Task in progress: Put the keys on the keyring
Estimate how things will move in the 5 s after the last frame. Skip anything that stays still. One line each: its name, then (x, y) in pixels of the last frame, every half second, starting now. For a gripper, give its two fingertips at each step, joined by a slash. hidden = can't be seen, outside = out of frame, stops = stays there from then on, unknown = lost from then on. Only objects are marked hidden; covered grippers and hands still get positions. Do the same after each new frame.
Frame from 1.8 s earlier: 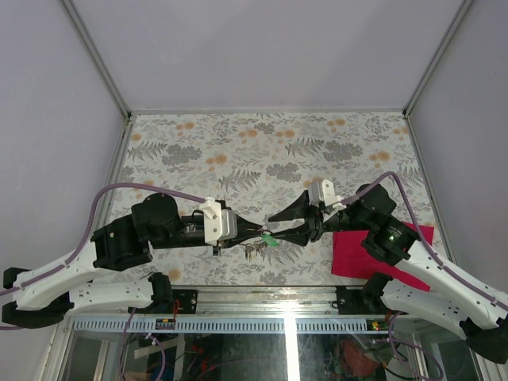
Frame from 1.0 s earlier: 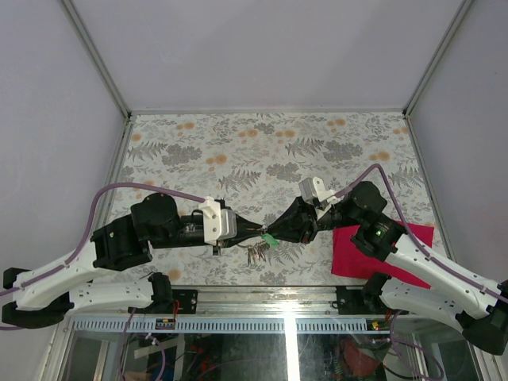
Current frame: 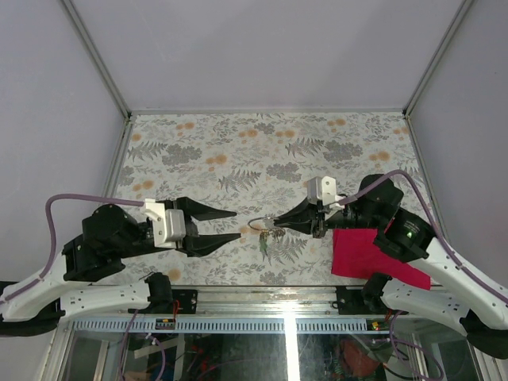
metal keyring with clips and keys: (266, 232) (273, 237) (280, 242) (280, 242) (273, 230) (273, 227) stops
robot's left gripper: (240, 216)/(244, 234) (258, 217)/(262, 239) (271, 223)/(274, 242) (278, 232)/(278, 234) (265, 223)/(265, 224) (266, 221)/(267, 223) stops
robot's right gripper: (274, 221)/(274, 221) (283, 225)/(283, 225) (286, 234)/(286, 234) (286, 236)/(286, 232) (295, 234)/(297, 221) (288, 226)/(290, 218) (286, 227)/(287, 218) (285, 224)/(285, 224) (293, 220)/(294, 213) (286, 226)/(288, 215) (285, 223)/(286, 215)

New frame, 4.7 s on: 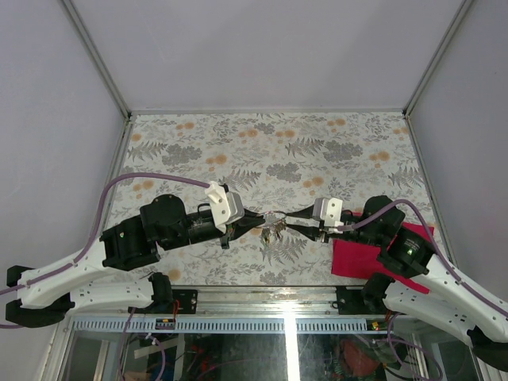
metal keyring with clips and keys: (272, 225) (273, 224) (273, 223) (273, 222) (274, 220) (275, 218) (278, 219) (294, 229) (295, 233) (288, 231) (273, 241)
robot's left gripper: (265, 217)/(266, 219) (265, 217)/(266, 219) (267, 216)/(267, 218) (266, 215)/(267, 216) (267, 213)/(267, 215) (268, 212)/(268, 214) (269, 210)/(270, 212) (262, 204)/(267, 214) (258, 208)/(267, 225) (267, 209)/(280, 236) (274, 206)/(284, 235)
robot's right gripper: (284, 224)/(286, 215) (285, 222)/(286, 214) (284, 216)/(286, 209) (281, 214)/(284, 206) (279, 219)/(282, 209) (281, 210)/(281, 210) (291, 211)/(291, 210) (305, 216)/(305, 216) (308, 227)/(308, 227) (296, 228)/(296, 228) (289, 229)/(290, 229)

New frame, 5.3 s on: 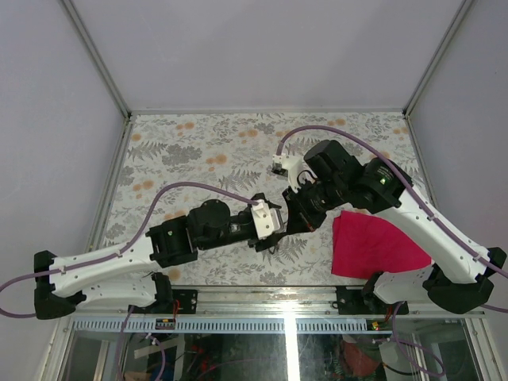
metal keyring with clips and keys: (275, 237) (275, 235) (275, 236) (274, 230) (274, 226) (273, 225) (274, 225) (278, 226) (283, 225) (285, 227) (285, 231)
robot's left gripper: (282, 208)/(289, 231) (286, 221)/(286, 225) (283, 218)/(284, 220) (281, 212)/(282, 213) (280, 209)/(281, 210) (281, 208)/(282, 210) (281, 208)/(282, 210) (276, 205)/(282, 213) (234, 199)/(254, 210) (180, 214)/(203, 203) (167, 230)/(189, 212)
robot's right gripper: (288, 231)/(288, 231) (288, 231)/(288, 231) (284, 228)/(289, 221) (286, 211)/(292, 202) (277, 209)/(283, 201) (278, 214)/(283, 204) (279, 213)/(283, 207) (283, 207)/(283, 207) (293, 206)/(293, 206) (294, 211)/(294, 211) (295, 215)/(295, 215)

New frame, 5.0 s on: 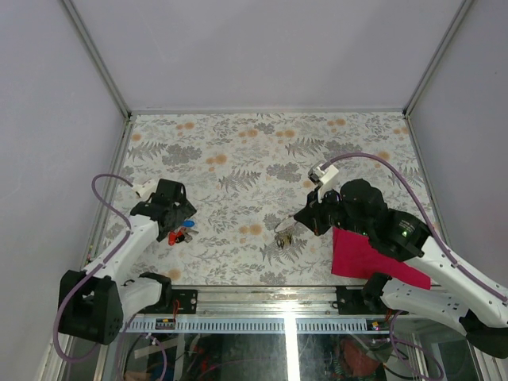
metal keyring with clips and keys: (285, 231) (286, 230) (286, 231) (286, 233) (285, 233) (298, 225) (315, 220) stops
key with red tag: (172, 237) (172, 238) (178, 236) (185, 234) (204, 231) (238, 234) (268, 236) (275, 236) stops
second key with red tag: (183, 233) (183, 233) (186, 232) (191, 231) (204, 228) (238, 232) (259, 238) (263, 239) stops
key with blue tag: (188, 224) (188, 224) hidden hidden hidden hidden hidden (190, 218) (190, 218) (189, 217) (201, 220)
key with black tag: (183, 238) (183, 238) (186, 240) (189, 241) (194, 239) stops
robot's left gripper: (167, 231)/(188, 212) (163, 239)/(184, 220) (167, 234)/(187, 218) (173, 229)/(187, 218) (200, 225)/(209, 219) (232, 223)/(237, 222) (258, 221)/(278, 221) (179, 214)/(194, 205) (172, 220)/(185, 212) (177, 215)/(184, 211) (185, 212)/(185, 211)
robot's right gripper: (295, 215)/(295, 215) (295, 217)/(295, 217) (294, 219)/(294, 219) (294, 219)/(294, 219) (294, 219)/(294, 219) (304, 214)/(304, 214) (329, 205)/(329, 205) (327, 205)/(327, 205) stops

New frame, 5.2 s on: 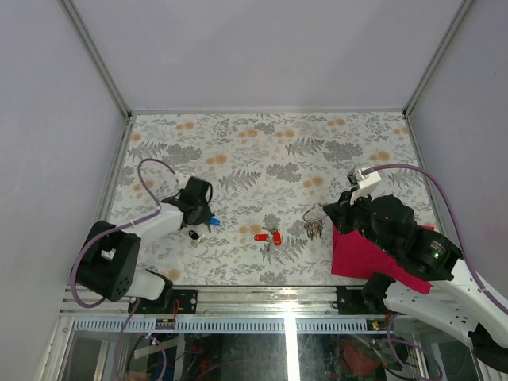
metal keyring with clips and keys: (315, 221) (314, 221) (311, 221) (306, 223) (308, 222) (310, 221) (295, 221) (278, 219) (268, 217) (261, 217) (263, 217)
key with blue tag: (213, 223) (242, 233) (258, 239) stops
key with black tag: (195, 238) hidden hidden (195, 238) (220, 243) (248, 248) stops
robot's left gripper: (207, 216)/(208, 216) (258, 225)/(264, 225) (202, 229)/(216, 223) (187, 239)/(200, 231) (197, 234)/(202, 231) (247, 240)/(257, 239) (251, 208)/(270, 214) (260, 187)/(275, 203) (260, 178)/(273, 200) (265, 184)/(272, 201) (267, 190)/(271, 205)
robot's right gripper: (324, 206)/(324, 206) (324, 206)/(324, 206) (323, 207)/(323, 207) (320, 208)/(320, 208) (320, 208)/(320, 208) (321, 208)/(321, 208) (316, 208)/(316, 208) (289, 200)/(289, 200) (276, 198)/(276, 198) (272, 199)/(272, 199) (272, 199)/(272, 199)

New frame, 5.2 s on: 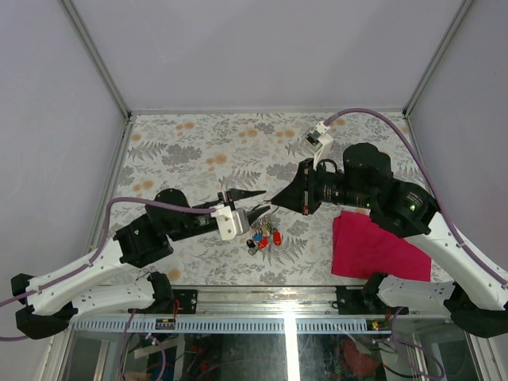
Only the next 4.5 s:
metal keyring with clips and keys: (264, 217) (265, 215) (265, 212) (262, 209) (252, 208) (243, 206) (238, 205) (236, 204) stops
key with red tag: (275, 236) (275, 236) (275, 236) (275, 236) (275, 236) (275, 236) (275, 236) (275, 236) (275, 237) (283, 217)
robot's left gripper: (268, 193)/(271, 206) (274, 197)/(274, 199) (274, 195)/(274, 197) (273, 189)/(273, 191) (266, 184)/(267, 186) (247, 178)/(248, 179) (242, 179)/(243, 180) (242, 180)/(243, 181) (240, 181)/(242, 182) (237, 180)/(238, 182)
robot's right gripper: (273, 199)/(273, 199) (272, 198)/(272, 198) (282, 195)/(287, 191) (279, 195)/(285, 191) (291, 210)/(298, 206) (283, 224)/(290, 222) (280, 229)/(288, 229) (276, 228)/(282, 229) (278, 229)/(278, 229) (282, 207)/(282, 207)

